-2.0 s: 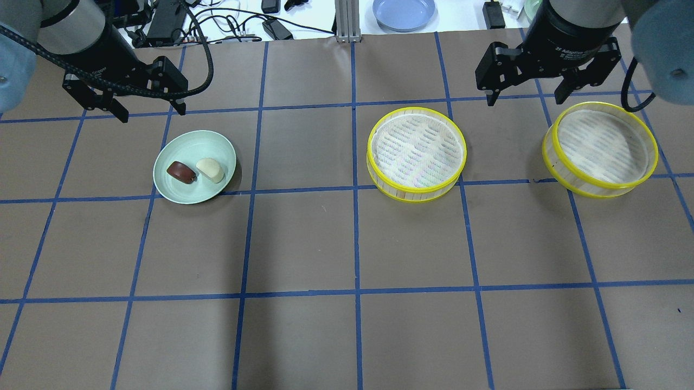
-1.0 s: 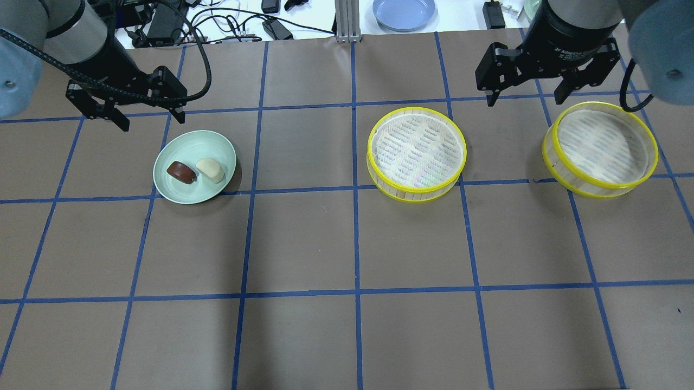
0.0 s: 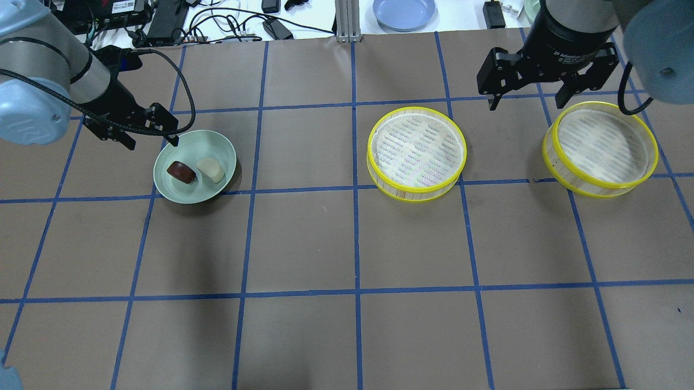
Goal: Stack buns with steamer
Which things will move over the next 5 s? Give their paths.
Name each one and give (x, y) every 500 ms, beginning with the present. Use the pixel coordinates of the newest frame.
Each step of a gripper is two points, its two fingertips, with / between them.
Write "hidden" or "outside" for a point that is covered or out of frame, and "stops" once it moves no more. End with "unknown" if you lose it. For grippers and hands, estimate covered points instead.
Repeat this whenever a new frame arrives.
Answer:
white bun: (210, 169) (210, 169) (210, 169) (211, 169) (215, 167) (252, 132) (318, 111) (371, 129) (387, 141) (389, 146) (390, 151)
robot's left gripper: (137, 148)/(177, 144) (170, 149)/(202, 150) (185, 157)/(214, 160) (199, 163)/(224, 167) (210, 164)/(214, 164) (235, 126)/(238, 125) (314, 105)/(316, 103) (370, 124)/(373, 123) (382, 144)/(393, 136) (368, 137)/(399, 114) (295, 113)/(331, 99)
robot's right gripper: (493, 105)/(555, 104) (493, 104)/(555, 103) (496, 105)/(557, 104) (496, 105)/(557, 104) (496, 105)/(557, 104) (496, 105)/(558, 104) (496, 105)/(558, 104) (508, 101)/(569, 100) (577, 94)/(637, 92) (639, 96)/(690, 92) (648, 108)/(690, 99)

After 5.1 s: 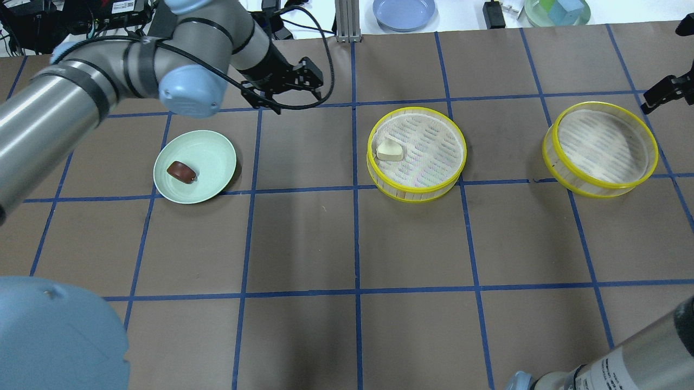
yellow-rimmed steamer tray: (600, 149) (600, 149) (600, 149) (600, 149) (600, 149) (600, 149) (596, 140) (575, 125) (513, 125) (452, 125) (418, 128)
robot's left gripper: (281, 111)/(318, 98) (192, 115)/(230, 111) (173, 137)/(209, 135) (167, 158)/(203, 158) (168, 173)/(202, 176) (174, 177)/(205, 180) (183, 168)/(188, 168) (193, 140)/(196, 140) (217, 123)/(217, 123) (221, 114)/(221, 114) (225, 111)/(225, 111)
robot's right gripper: (648, 109)/(689, 101) (652, 124)/(690, 115) (645, 131)/(680, 123) (633, 135)/(666, 128) (631, 136)/(652, 132) (637, 136)/(643, 135) (639, 130)/(642, 129) (624, 103)/(628, 103) (545, 85)/(549, 85) (470, 107)/(474, 107) (471, 124)/(475, 124)

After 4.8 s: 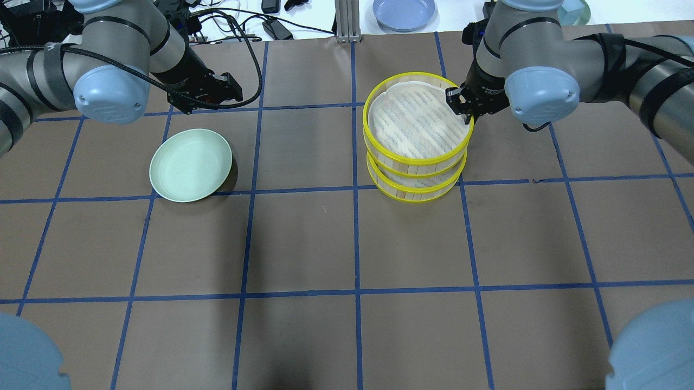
yellow-rimmed steamer tray: (418, 125) (419, 132) (420, 136) stops
robot's left gripper: (223, 111)/(223, 111) (231, 111)/(231, 111) (245, 112)/(245, 112) (261, 111)/(261, 111) (266, 113)/(266, 113) (268, 112)/(268, 112) (277, 109)/(277, 109) (332, 112)/(332, 112) (385, 131)/(385, 131) (406, 142)/(408, 141) (396, 145)/(426, 131)
robot's right gripper: (467, 120)/(471, 120) (470, 127)/(474, 127) (468, 133)/(472, 133) (469, 129)/(473, 129) (469, 131)/(473, 131) (467, 135)/(472, 135) (462, 131)/(481, 131) (471, 99)/(518, 97) (482, 78)/(538, 76) (474, 87)/(532, 84) (475, 103)/(535, 100)

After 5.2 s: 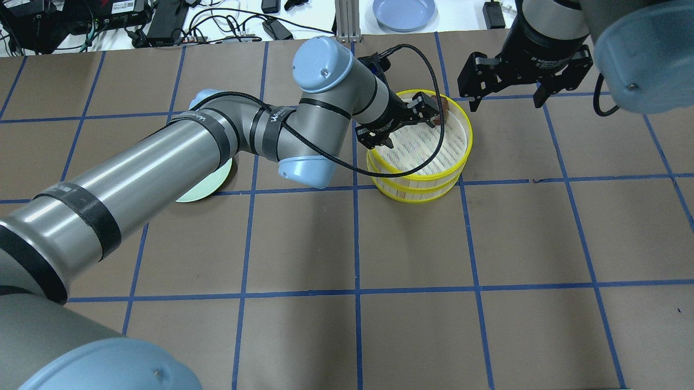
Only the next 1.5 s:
robot's left gripper: (394, 143)/(431, 124) (360, 124)/(398, 106) (267, 107)/(307, 96) (164, 105)/(213, 99)

